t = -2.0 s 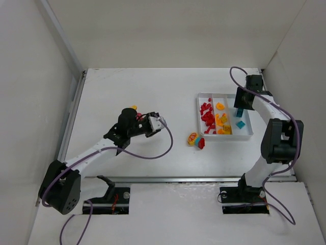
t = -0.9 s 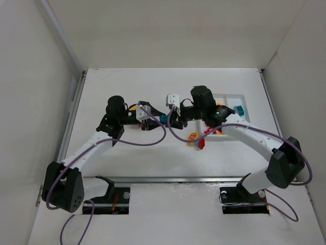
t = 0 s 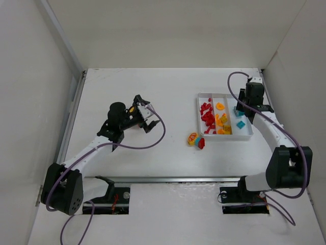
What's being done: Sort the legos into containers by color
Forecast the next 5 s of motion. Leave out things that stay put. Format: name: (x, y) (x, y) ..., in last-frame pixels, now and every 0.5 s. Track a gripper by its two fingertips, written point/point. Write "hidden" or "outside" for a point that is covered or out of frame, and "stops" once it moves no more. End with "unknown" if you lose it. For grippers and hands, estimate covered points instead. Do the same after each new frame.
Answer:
teal long brick: (238, 112) (237, 120) hidden (237, 120) stops
teal rounded brick: (197, 141) (197, 141) (197, 141) hidden (197, 141) (199, 141) (206, 151) (206, 152) hidden hidden hidden
red rounded brick: (201, 143) (201, 143) (201, 143) (201, 143) (202, 144) (202, 143) (204, 157) (204, 157) (204, 157) (204, 155) (200, 140)
robot's left gripper: (150, 103)/(160, 120) (150, 104)/(159, 122) (152, 107)/(159, 126) (153, 109)/(159, 129) (153, 110)/(159, 130) (153, 110)/(159, 130) (153, 110)/(159, 130) (153, 113)/(158, 132) (153, 116)/(159, 135) (155, 118)/(162, 136) (155, 118)/(162, 137)
robot's right gripper: (241, 105)/(247, 105) (237, 111)/(249, 113) (192, 126)/(200, 118) (189, 145)/(193, 137) (190, 144)/(195, 134) (190, 142)/(195, 134) (188, 139)/(189, 136) (188, 140)/(199, 132) (201, 152)/(215, 154) (201, 154)/(210, 156) (199, 149)/(205, 149)

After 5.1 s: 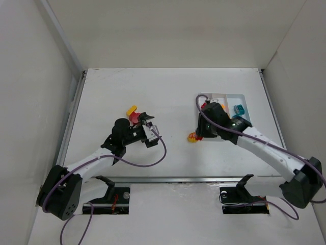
teal rounded brick: hidden hidden hidden hidden hidden hidden (187, 105) (172, 119) (171, 118) (169, 114) (165, 107)
red rounded brick: (199, 136) (212, 98) (206, 103) (206, 103) (206, 104) (206, 104) (191, 107) (176, 118) (175, 117) (184, 112) (205, 99)
robot's left gripper: (154, 117)/(161, 136) (148, 112)/(160, 128) (150, 109)/(161, 124) (150, 108)/(161, 123) (149, 108)/(161, 123) (154, 109)/(163, 126) (173, 101)/(173, 122) (175, 112)/(174, 123) (173, 112)/(172, 124) (172, 114)/(172, 121) (164, 103)/(165, 109)
robot's right gripper: (198, 132)/(204, 132) (210, 93)/(216, 93) (203, 101)/(211, 99) (202, 97)/(213, 95) (203, 102)/(209, 101) (205, 103)/(209, 101) (189, 109)/(191, 103) (175, 120)/(176, 114) (174, 120)/(175, 114) (177, 118)/(178, 112) (204, 96)/(209, 93)

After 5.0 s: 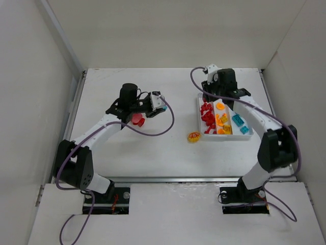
teal rounded brick: (165, 107) (166, 108) (168, 105) (170, 98) (170, 97) hidden hidden (235, 101) hidden (241, 103) (241, 103)
robot's left gripper: (164, 103)/(166, 109) (166, 105)/(167, 111) (170, 104)/(170, 110) (171, 97)/(172, 104) (170, 89)/(174, 110) (166, 95)/(170, 116) (165, 96)/(169, 117) (164, 97)/(168, 117) (158, 94)/(166, 114) (138, 92)/(154, 106) (137, 93)/(153, 107)
robot's right gripper: (204, 95)/(209, 93) (200, 97)/(215, 92) (183, 90)/(190, 85) (167, 104)/(169, 100) (169, 100)/(170, 99) (237, 97)/(243, 98) (239, 97)/(245, 97) (232, 97)/(242, 98) (203, 105)/(214, 92) (189, 144)/(188, 128) (192, 144)/(191, 129)

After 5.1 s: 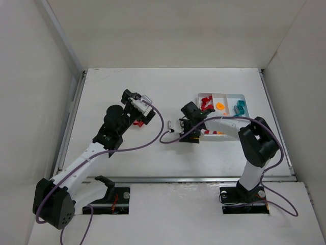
orange oval printed brick: (194, 137) hidden hidden (219, 108) (219, 107) (219, 107) (219, 107) (219, 107) (219, 107) hidden hidden
red curved brick: (139, 122) (139, 122) (139, 122) (139, 122) hidden hidden hidden hidden (162, 99) (172, 101) (174, 99)
red and yellow brick stack: hidden hidden hidden (134, 114) (134, 112) hidden hidden hidden (124, 109) stops
robot's left gripper: (137, 93)/(154, 107) (139, 95)/(155, 109) (149, 107)/(155, 127) (150, 118)/(150, 137) (140, 109)/(133, 126) (143, 114)/(134, 128) (142, 118)/(138, 123) (145, 116)/(142, 121) (163, 93)/(163, 99) (172, 98)/(172, 104) (172, 100)/(172, 106)
robot's right gripper: (191, 142)/(190, 131) (187, 120)/(191, 114) (218, 97)/(225, 96) (214, 100)/(229, 100) (195, 98)/(209, 91) (191, 107)/(204, 98) (190, 107)/(203, 99) (196, 97)/(209, 85) (186, 110)/(195, 95) (169, 113)/(176, 98) (171, 110)/(173, 104)

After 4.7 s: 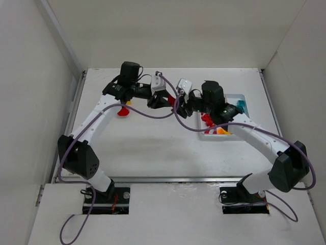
red curved brick: (173, 101) (174, 99) hidden (206, 109) (206, 108) (206, 110) (204, 109) stops
robot's left gripper: (172, 98)/(172, 104) (173, 100)/(172, 107) (165, 93)/(169, 112) (136, 93)/(146, 108) (119, 96)/(135, 105) (110, 101)/(127, 107) (108, 105)/(125, 111) stops
robot's right gripper: (171, 109)/(174, 102) (171, 110)/(174, 104) (192, 101)/(196, 98) (201, 116)/(211, 113) (200, 107)/(215, 103) (200, 103)/(214, 100) (204, 110)/(215, 107) (205, 111)/(214, 109) (209, 108)/(212, 107) (208, 109)/(211, 108) (201, 107)/(205, 106)

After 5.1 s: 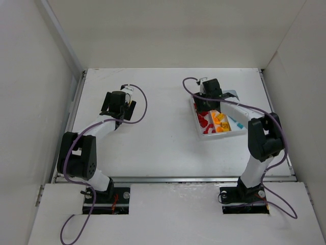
red rounded brick: hidden (199, 101) (199, 100) (199, 99) (200, 97) (200, 95) stops
red curved brick: (201, 109) (201, 109) (202, 109) (202, 107) (202, 106) (202, 104) stops
red and yellow brick stack: (124, 109) (124, 109) (124, 109) (124, 109) hidden hidden hidden hidden hidden (171, 95) (172, 96)
robot's left gripper: (108, 107)/(125, 112) (108, 106)/(125, 112) (108, 106)/(125, 112) (108, 106)/(125, 112) (108, 106)/(125, 112) (110, 107)/(127, 113) (114, 111)/(130, 116) (119, 111)/(128, 114) (126, 103)/(134, 109) (159, 90)/(162, 102) (169, 92)/(172, 105)
robot's right gripper: (198, 110)/(207, 107) (207, 113)/(212, 112) (211, 116)/(211, 116) (211, 114)/(211, 114) (210, 110)/(212, 110) (201, 109)/(217, 107) (204, 104)/(220, 103) (205, 104)/(221, 103) (206, 90)/(223, 85) (212, 74)/(233, 66) (192, 81)/(210, 69)

